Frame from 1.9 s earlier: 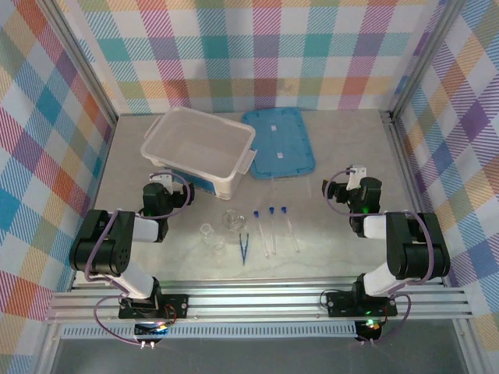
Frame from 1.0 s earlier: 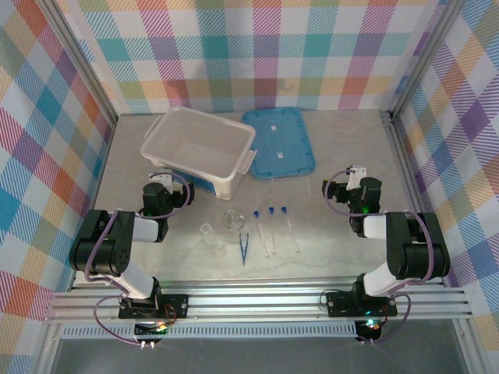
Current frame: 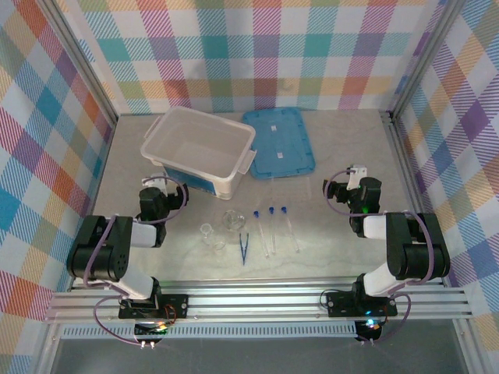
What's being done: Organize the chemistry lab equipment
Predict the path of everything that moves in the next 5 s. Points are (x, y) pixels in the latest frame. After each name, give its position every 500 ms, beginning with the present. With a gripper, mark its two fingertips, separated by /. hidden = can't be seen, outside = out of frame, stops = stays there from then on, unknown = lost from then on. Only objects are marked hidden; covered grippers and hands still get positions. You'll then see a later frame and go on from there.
clear test tube with blue cap: (291, 230) (291, 230) (291, 230) (291, 230) (291, 230) (291, 230) (291, 230) (291, 230) (291, 230) (295, 218) (295, 193)
robot's left gripper: (155, 188)/(180, 184) (134, 190)/(162, 178) (138, 188)/(166, 176) (205, 180)/(229, 183) (239, 198)/(258, 205) (237, 204)/(256, 211) (236, 206)/(254, 213) (236, 208)/(254, 214) (236, 209)/(255, 215) (242, 206)/(260, 212) (256, 206)/(272, 211)
robot's right gripper: (328, 180)/(353, 179) (341, 174)/(368, 180) (342, 163)/(369, 175) (301, 197)/(328, 198) (290, 221)/(306, 219) (282, 220)/(297, 217) (284, 222)/(296, 218) (286, 224)/(295, 221) (287, 223)/(290, 222) (290, 211)/(292, 210) (296, 179)/(298, 179)

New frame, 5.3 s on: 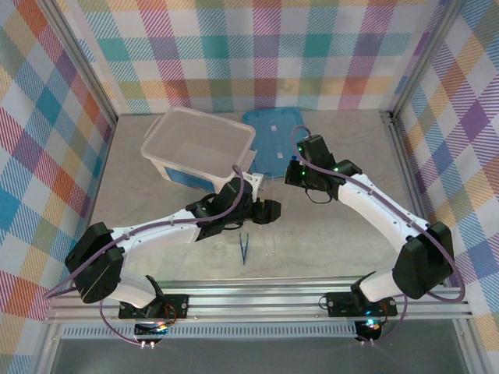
clear test tube with blue cap: (289, 182) (285, 182) (280, 183) (277, 184) (277, 183) (277, 183) (283, 185) (285, 188) (286, 189) (287, 188) (293, 187)
robot's left gripper: (265, 204)/(279, 207) (268, 200)/(279, 201) (273, 199)/(278, 199) (276, 198)/(278, 198) (275, 198)/(278, 198) (275, 200)/(277, 200) (275, 206)/(278, 207) (277, 207)/(280, 209) (278, 209)/(280, 210) (278, 209)/(281, 211) (269, 206)/(284, 216)
robot's right gripper: (290, 174)/(292, 175) (276, 175)/(278, 175) (275, 175)/(277, 176) (276, 175)/(278, 175) (272, 175)/(287, 180) (279, 174)/(298, 181) (287, 173)/(302, 180) (286, 177)/(295, 182) (286, 178)/(291, 181) (286, 178)/(289, 179) (291, 176)/(294, 177)

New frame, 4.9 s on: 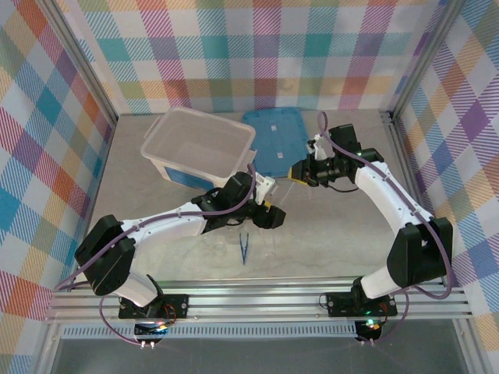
clear test tube with blue cap: (292, 187) (298, 185) (298, 179) (287, 172) (280, 170) (279, 171) (278, 171) stops
robot's left gripper: (271, 207)/(285, 216) (250, 191)/(269, 200) (230, 191)/(257, 197) (224, 193)/(251, 198) (221, 195)/(248, 200) (218, 196)/(246, 200) (217, 197)/(245, 202) stops
robot's right gripper: (290, 177)/(292, 178) (302, 171)/(305, 172) (294, 167)/(298, 167) (288, 160)/(293, 160) (278, 161)/(282, 160) (275, 160)/(280, 159) (278, 158)/(283, 158) (278, 155)/(282, 155) (276, 158)/(280, 157) (275, 160)/(281, 159) (273, 159)/(285, 159)

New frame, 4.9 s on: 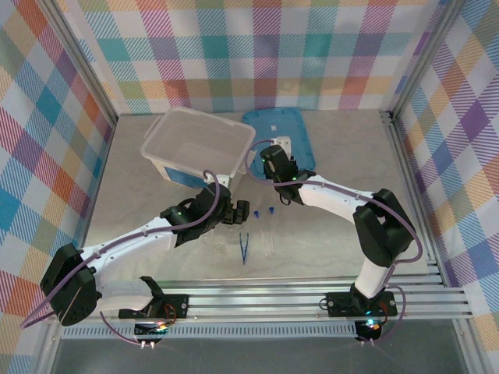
clear test tube with blue cap: (273, 231) (273, 231) (273, 231) (273, 231) (273, 231) (273, 231) (273, 230) (272, 228) (279, 220) (287, 207) (290, 200)
robot's left gripper: (216, 200)/(244, 205) (221, 205)/(248, 211) (231, 207)/(257, 216) (235, 206)/(260, 218) (235, 207)/(257, 217) (237, 208)/(257, 218) (237, 209)/(256, 219) (236, 209)/(255, 218) (244, 207)/(262, 216) (268, 211)/(284, 221) (278, 214)/(289, 220)
robot's right gripper: (273, 160)/(283, 159) (280, 148)/(298, 148) (280, 184)/(294, 183) (272, 213)/(281, 213) (269, 221)/(278, 221) (269, 224)/(277, 223) (270, 222)/(275, 222) (269, 222)/(273, 222) (277, 210)/(281, 209) (288, 195)/(293, 196) (290, 190)/(294, 192)

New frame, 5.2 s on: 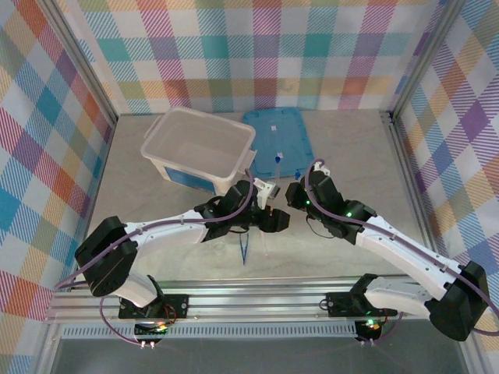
clear test tube with blue cap: (290, 199) (289, 197) (288, 197) (288, 197) (289, 197) (289, 194) (289, 193) (290, 192) (292, 190) (293, 188) (295, 185)
robot's left gripper: (280, 215)/(291, 220) (286, 216)/(291, 219) (287, 217)/(290, 218) (287, 217)/(289, 218) (283, 216)/(285, 217) (280, 216)/(283, 218) (278, 217)/(281, 218) (279, 217)/(281, 218) (274, 214)/(285, 221) (267, 203)/(281, 211) (254, 200)/(270, 206)
robot's right gripper: (290, 189)/(294, 190) (289, 186)/(293, 188) (290, 186)/(294, 188) (288, 186)/(297, 190) (291, 186)/(309, 193) (288, 183)/(301, 190) (285, 181)/(293, 186) (287, 184)/(290, 186) (289, 184)/(291, 185) (295, 178)/(298, 179) (291, 169)/(295, 169)

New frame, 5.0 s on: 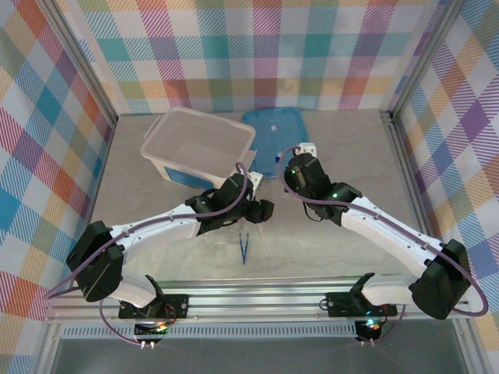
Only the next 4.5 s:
robot's left gripper: (254, 200)/(270, 206) (256, 208)/(270, 214) (256, 207)/(270, 213) (253, 209)/(267, 214) (252, 209)/(266, 214) (251, 208)/(266, 214) (251, 207)/(265, 213) (239, 199)/(253, 204) (225, 204)/(240, 208) (216, 213)/(231, 217)
robot's right gripper: (291, 169)/(295, 169) (291, 163)/(295, 163) (288, 165)/(292, 165) (290, 164)/(294, 164) (288, 167)/(292, 167) (286, 166)/(296, 166) (292, 162)/(306, 162) (281, 194)/(291, 193) (262, 223)/(271, 220) (256, 224)/(264, 221)

